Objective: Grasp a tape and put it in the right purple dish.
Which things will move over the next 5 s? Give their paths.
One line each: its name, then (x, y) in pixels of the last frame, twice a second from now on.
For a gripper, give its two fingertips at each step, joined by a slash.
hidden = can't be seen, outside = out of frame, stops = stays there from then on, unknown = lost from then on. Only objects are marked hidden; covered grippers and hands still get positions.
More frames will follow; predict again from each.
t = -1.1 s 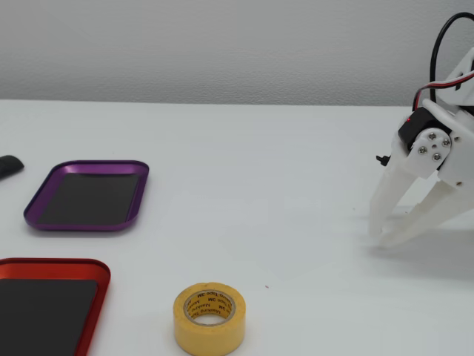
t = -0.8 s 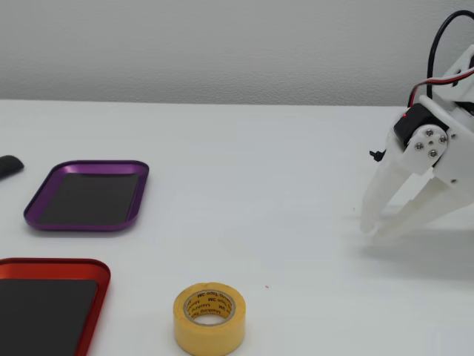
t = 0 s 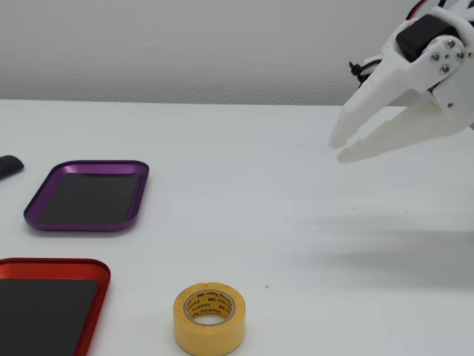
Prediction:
yellow tape roll: (210, 319) (210, 319) (210, 319) (210, 319) (212, 316) (227, 300) (210, 173) (162, 109) (98, 107) (95, 120) (91, 147)
white robot gripper: (334, 146)/(340, 159) (293, 203)/(335, 212) (255, 263)/(310, 262) (224, 298)/(281, 292) (218, 317)/(271, 313) (239, 301)/(265, 304) (228, 176)/(235, 195) (178, 114)/(181, 137) (108, 112)/(115, 131) (105, 126)/(114, 144) (109, 139)/(124, 156)

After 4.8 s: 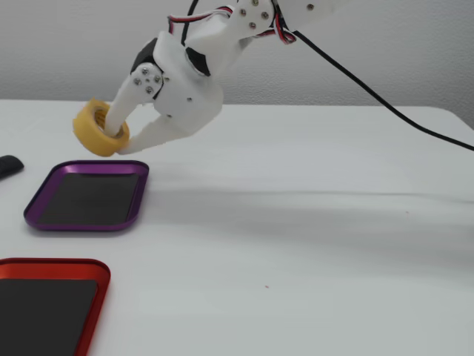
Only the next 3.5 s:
yellow tape roll: (101, 128) (76, 177) stops
white robot gripper: (110, 134)/(120, 152) (108, 145)/(131, 162) outside outside (336, 208)/(374, 234) (360, 222)/(377, 237) (370, 228)/(378, 237) (370, 228)/(378, 237)

